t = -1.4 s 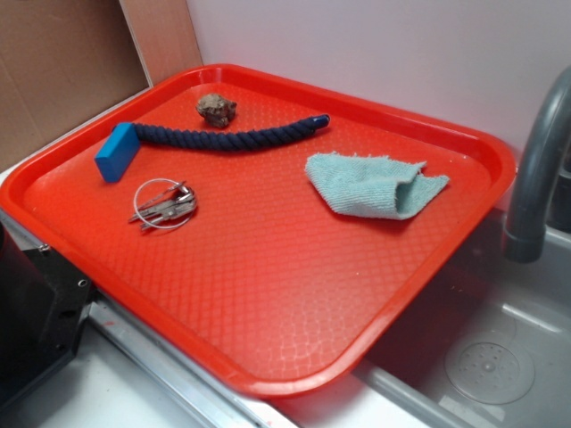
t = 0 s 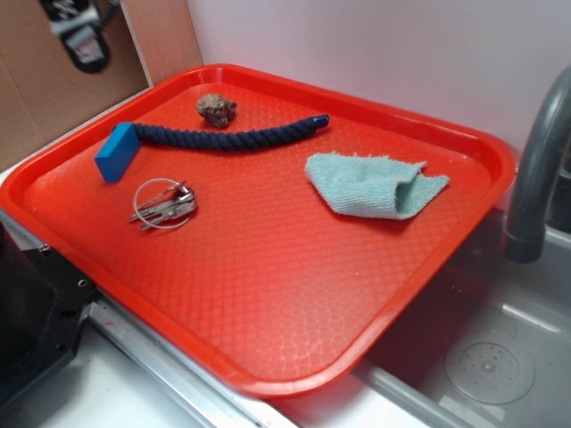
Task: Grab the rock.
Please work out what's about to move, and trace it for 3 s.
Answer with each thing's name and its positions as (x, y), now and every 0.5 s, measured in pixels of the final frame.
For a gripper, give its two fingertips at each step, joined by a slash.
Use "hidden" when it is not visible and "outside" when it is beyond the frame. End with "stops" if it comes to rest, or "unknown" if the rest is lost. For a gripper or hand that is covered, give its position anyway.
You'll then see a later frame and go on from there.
brown rock: (216, 110) (216, 110) (216, 110) hidden hidden (192, 89) (170, 57)
robot's right gripper: (91, 31)/(103, 64) (152, 55)/(155, 86) (193, 75)/(197, 107) (225, 102)/(222, 133) (229, 108)/(227, 132) (198, 89)/(208, 107) (162, 50)/(187, 61)

